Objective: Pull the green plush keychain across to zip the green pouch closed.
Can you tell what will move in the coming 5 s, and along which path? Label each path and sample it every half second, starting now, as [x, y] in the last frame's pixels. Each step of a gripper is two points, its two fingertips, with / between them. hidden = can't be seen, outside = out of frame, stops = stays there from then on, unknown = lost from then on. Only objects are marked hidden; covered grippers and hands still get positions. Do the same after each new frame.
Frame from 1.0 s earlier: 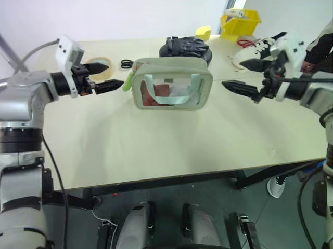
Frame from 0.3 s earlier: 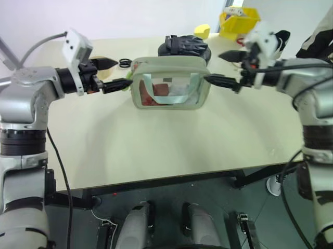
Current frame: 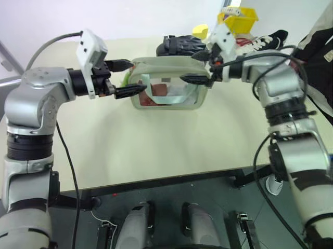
green pouch with clear window: [169, 83] [167, 84] [168, 90] [167, 99] [168, 101] stops
green plush keychain: [126, 80] [124, 81] [122, 89] [120, 99] [120, 100] [121, 102] [121, 100] [125, 59] [159, 76] [158, 79] [158, 82]
left gripper: [134, 65]/[147, 87] [127, 72]/[142, 92] [96, 64]/[114, 82] [103, 85]/[116, 105] [92, 98]/[105, 117] [108, 98]/[120, 116] [117, 105]/[124, 112] [120, 68]/[121, 72] [147, 75]/[153, 89] [128, 89]/[137, 108] [130, 91]/[138, 106]
right gripper: [190, 57]/[180, 77] [175, 71]/[171, 80] [176, 68]/[171, 77] [174, 85]/[169, 98] [196, 67]/[191, 96] [200, 93]/[197, 103] [201, 93]/[198, 100] [201, 93]/[197, 99] [200, 92]/[196, 98] [200, 92]/[196, 98] [188, 89]/[185, 101]

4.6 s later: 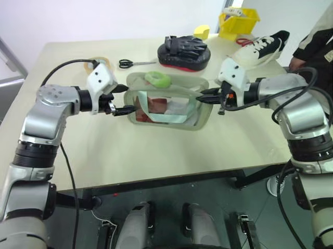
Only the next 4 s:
green plush keychain: [157, 79] [158, 82] [159, 85] [165, 87] [194, 88] [223, 90] [229, 106] [213, 121] [213, 116]
left gripper: [129, 88]/[138, 108] [130, 91]/[138, 105] [132, 95]/[137, 103] [133, 98]/[137, 102] [134, 98]/[138, 102] [136, 98]/[140, 102] [137, 98]/[140, 102] [134, 95]/[139, 101] [122, 82]/[135, 101]
right gripper: [200, 92]/[196, 99] [185, 89]/[182, 101] [170, 85]/[168, 104] [167, 83]/[164, 105] [196, 87]/[194, 102] [225, 91]/[224, 99] [230, 108]/[229, 111] [216, 113]/[212, 120] [243, 82]/[228, 103]

